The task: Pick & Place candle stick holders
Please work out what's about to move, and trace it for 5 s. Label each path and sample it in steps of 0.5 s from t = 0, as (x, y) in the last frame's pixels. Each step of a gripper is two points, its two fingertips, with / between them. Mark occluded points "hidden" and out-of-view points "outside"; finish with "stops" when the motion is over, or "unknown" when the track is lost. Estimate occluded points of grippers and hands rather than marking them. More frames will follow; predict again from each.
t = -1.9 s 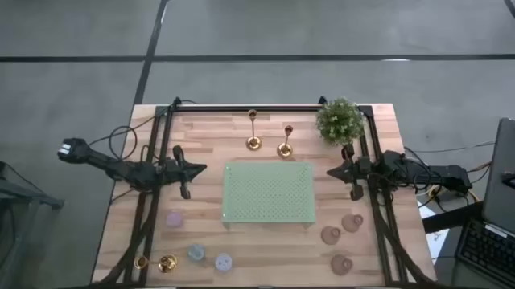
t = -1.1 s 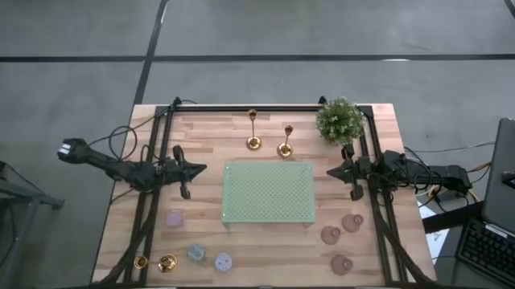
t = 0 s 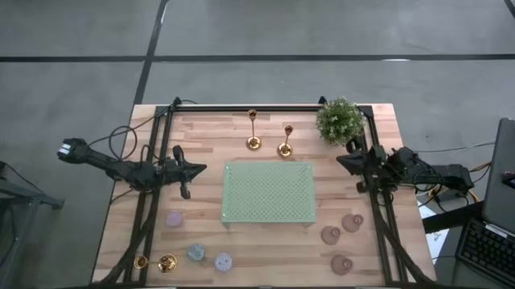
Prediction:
robot's right gripper: (335, 158)/(335, 158) (312, 149)/(313, 148) (292, 145)/(297, 134) (289, 142)/(294, 132) (284, 141)/(289, 132) (285, 137)/(289, 130) (285, 134)/(287, 131) (286, 132)/(286, 132) (286, 133)/(287, 132) (282, 136)/(286, 127) (279, 134)/(285, 125)

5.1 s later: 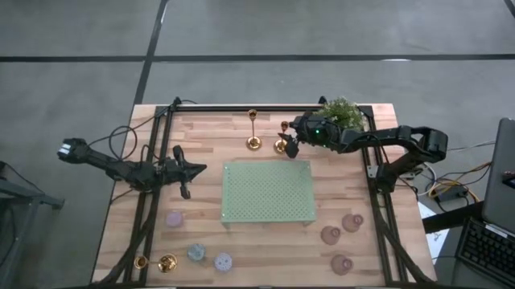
short gold candlestick holder: (282, 140) (285, 137) (286, 135) (291, 133) (301, 140) (304, 157) (303, 162) stops
robot's right gripper: (278, 133)/(284, 125) (280, 129)/(282, 125) (281, 125)/(282, 124) (289, 123)/(290, 122) (304, 130)/(304, 128) (304, 148)/(304, 146) (303, 153)/(303, 151) (303, 155)/(303, 153) (301, 156)/(301, 154) (301, 157)/(301, 152) (306, 160)/(305, 150)

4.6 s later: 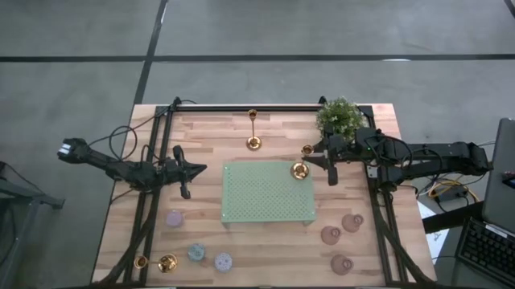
robot's right gripper: (301, 158)/(301, 152) (308, 160)/(308, 149) (317, 153)/(318, 141) (312, 139)/(316, 128) (307, 128)/(309, 118) (295, 122)/(299, 112) (286, 125)/(288, 112) (279, 125)/(281, 112) (271, 126)/(271, 114) (266, 126)/(265, 113) (260, 129)/(259, 117)

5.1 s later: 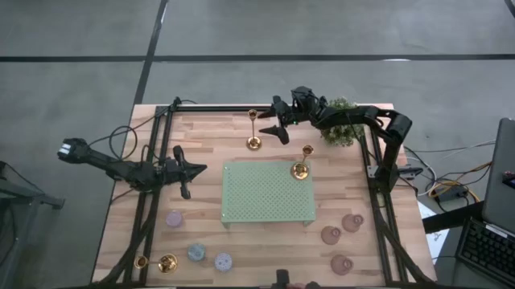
tall gold candlestick holder: (253, 133) (253, 133) (253, 133) (253, 133) (256, 132) (266, 132) (273, 138) (276, 149) (278, 155) (278, 159) (278, 160)
robot's right gripper: (259, 129)/(258, 117) (252, 129)/(251, 117) (250, 128)/(248, 119) (249, 124)/(249, 121) (251, 117)/(251, 116) (264, 108)/(264, 107) (274, 127)/(274, 127) (278, 138)/(278, 137) (279, 144)/(279, 144) (281, 148)/(281, 148) (281, 150)/(280, 149)

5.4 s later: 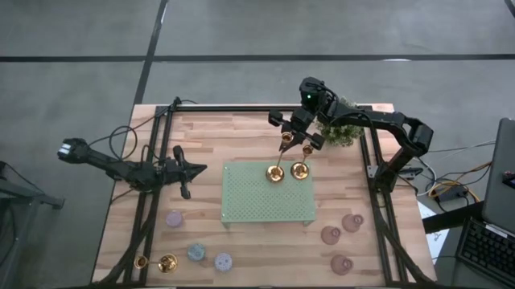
robot's right gripper: (281, 152)/(280, 151) (280, 151)/(278, 150) (280, 149)/(274, 145) (283, 129)/(277, 124) (300, 123)/(299, 122) (320, 138)/(320, 138) (324, 157)/(324, 156) (326, 172)/(326, 172) (326, 185)/(326, 185) (328, 200)/(328, 200) (333, 213)/(333, 213)

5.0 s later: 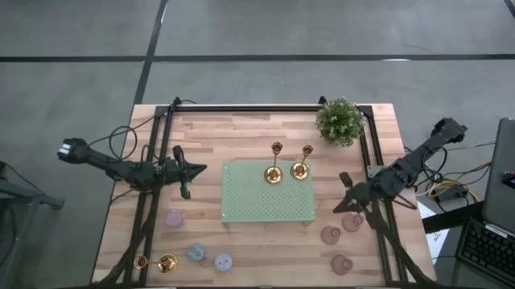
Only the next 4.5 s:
pink glass candle holder: (352, 222) (352, 222) (352, 222) (352, 222) (352, 223) (348, 218) (341, 210) (334, 202) (323, 196) (310, 191)
robot's right gripper: (333, 213)/(333, 213) (344, 217)/(344, 217) (360, 220)/(360, 217) (362, 228)/(360, 220) (360, 227)/(359, 221) (356, 222)/(356, 221) (356, 210)/(356, 209) (345, 201)/(344, 200) (326, 197)/(325, 196) (314, 191)/(313, 190)

